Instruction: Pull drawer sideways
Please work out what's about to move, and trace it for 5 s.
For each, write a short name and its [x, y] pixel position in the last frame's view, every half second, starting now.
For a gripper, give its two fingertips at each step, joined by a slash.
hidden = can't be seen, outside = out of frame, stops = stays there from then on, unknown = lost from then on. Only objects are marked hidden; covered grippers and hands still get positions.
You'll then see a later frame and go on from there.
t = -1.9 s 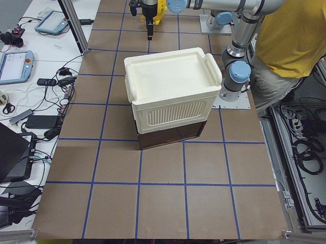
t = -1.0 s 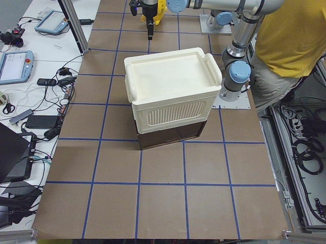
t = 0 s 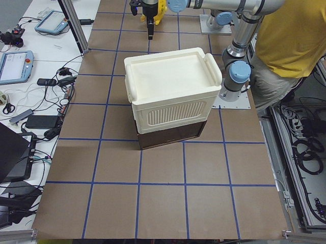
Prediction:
black gripper: [150, 39]/[150, 37] [149, 41]/[149, 38] [152, 51]/[151, 48] [155, 61]/[154, 58] [156, 68]/[155, 65] [156, 73]/[155, 70] [156, 78]/[155, 75] [156, 82]/[154, 79] stops

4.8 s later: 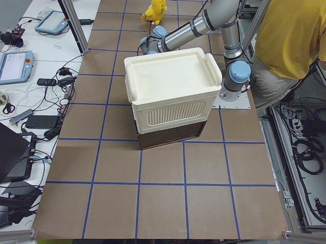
black gripper: [154, 84]/[153, 81] [154, 84]/[153, 81] [154, 84]/[153, 80] [155, 83]/[153, 79] [155, 81]/[154, 78] [156, 79]/[154, 76] [156, 78]/[154, 75] [155, 78]/[154, 75] [155, 77]/[153, 74] stops

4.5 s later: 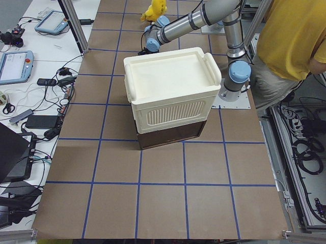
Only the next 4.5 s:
black gripper: [154, 76]/[153, 73] [155, 74]/[153, 71] [155, 73]/[154, 70] [156, 71]/[154, 68] [155, 69]/[154, 66] [155, 68]/[153, 64] [152, 57]/[150, 54] [152, 47]/[151, 44] [153, 40]/[153, 37] [154, 38]/[154, 35]

